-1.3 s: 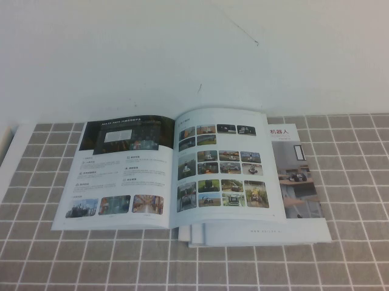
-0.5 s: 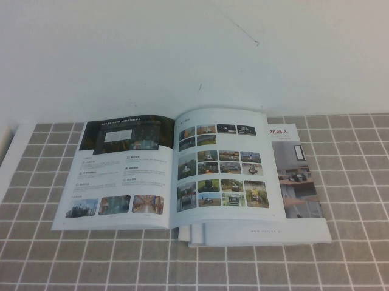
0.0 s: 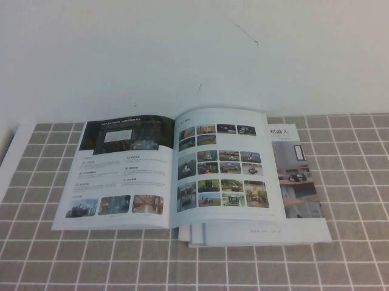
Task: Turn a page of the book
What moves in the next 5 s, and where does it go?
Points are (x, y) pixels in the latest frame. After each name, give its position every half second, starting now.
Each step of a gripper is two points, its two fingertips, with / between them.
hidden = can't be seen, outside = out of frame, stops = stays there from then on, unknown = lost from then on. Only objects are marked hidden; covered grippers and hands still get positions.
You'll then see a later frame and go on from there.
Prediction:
robot's left gripper: outside outside (30, 85)/(30, 85) (122, 153)/(122, 153) (106, 169)/(106, 169) (108, 186)/(108, 186) (111, 187)/(111, 187) (111, 186)/(111, 186) stops
robot's right gripper: outside outside outside (380, 126)/(380, 126) (274, 138)/(284, 134) (261, 160)/(274, 158) (257, 171)/(270, 170) (251, 163)/(263, 164) (265, 164)/(276, 165) (256, 169)/(266, 172) (242, 153)/(250, 158)

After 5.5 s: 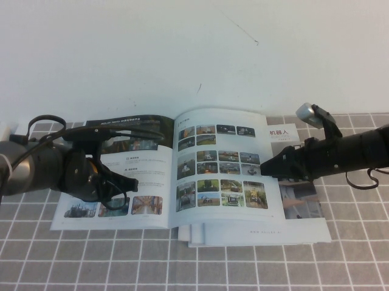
book page with photo grid and blank back: (226, 165) (226, 165) (227, 165) (227, 165) (227, 165) (221, 157) (209, 145) (196, 140) (179, 133) stops
robot's left gripper: (113, 183)/(113, 183) (113, 184)/(113, 184) (113, 184)/(113, 184) (113, 184)/(113, 184) (113, 184)/(113, 184) (116, 184)/(116, 184) (114, 184)/(114, 184) (128, 155)/(128, 155) (220, 127)/(220, 127) (241, 150)/(241, 150) (233, 157)/(233, 157)
robot's right gripper: (262, 170)/(271, 173) (263, 170)/(273, 174) (264, 170)/(275, 175) (258, 155)/(267, 161) (262, 171)/(272, 174) (253, 161)/(262, 167) (237, 123)/(241, 130) (205, 101)/(209, 108) (178, 100)/(183, 106) (174, 103)/(179, 108) (177, 88)/(180, 92)

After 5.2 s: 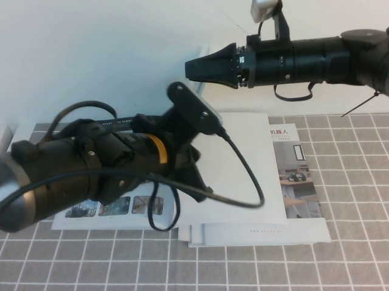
book page with photo grid and blank back: (181, 135) (154, 139) (125, 162) (123, 166) (121, 169) stops
robot's left gripper: (208, 151)/(208, 151) (174, 176)/(174, 176) (167, 212)/(167, 212) (167, 224)/(167, 224) (162, 165)/(162, 165) (111, 127)/(111, 127) (80, 139)/(80, 139) (90, 151)/(90, 151) (58, 148)/(58, 148) outside (17, 190)/(17, 190)
robot's right gripper: (188, 70)/(191, 73) (221, 159)/(223, 157) (221, 191)/(221, 191) (224, 192)/(224, 192) (217, 157)/(217, 157) (333, 64)/(333, 64) outside outside outside outside outside

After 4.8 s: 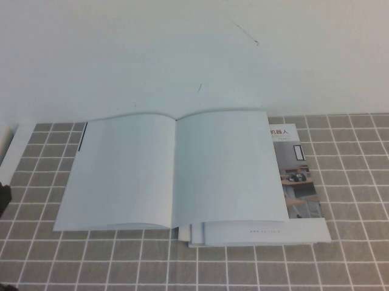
robot's left gripper: (14, 186)/(14, 186) (17, 190)/(17, 190) (21, 271)/(21, 271) outside outside outside outside stops

